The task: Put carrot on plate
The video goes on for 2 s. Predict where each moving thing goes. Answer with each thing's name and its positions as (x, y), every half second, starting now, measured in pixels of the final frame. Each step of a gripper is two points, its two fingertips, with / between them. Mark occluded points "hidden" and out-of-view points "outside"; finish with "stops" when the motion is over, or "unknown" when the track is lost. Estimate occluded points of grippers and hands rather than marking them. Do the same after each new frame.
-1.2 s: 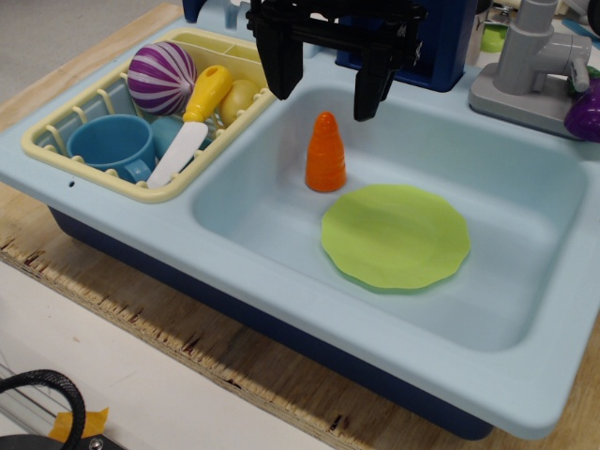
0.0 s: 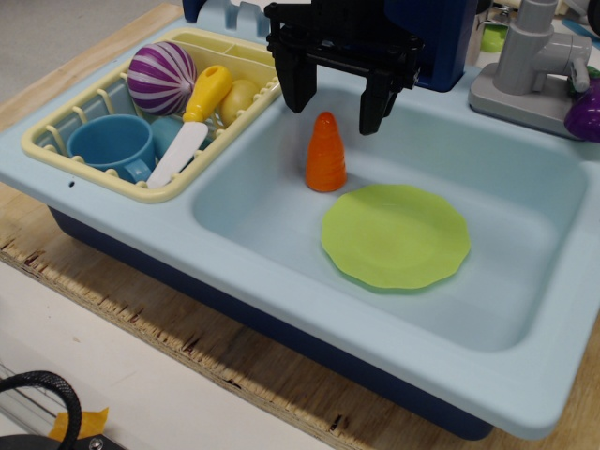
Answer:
orange toy carrot: (325, 156) (326, 156) (332, 159) (328, 161) (352, 136)
black robot gripper: (296, 112)/(367, 133) (298, 123)/(361, 142) (308, 151)/(342, 161) (303, 154)/(334, 162) (325, 128)/(361, 138)

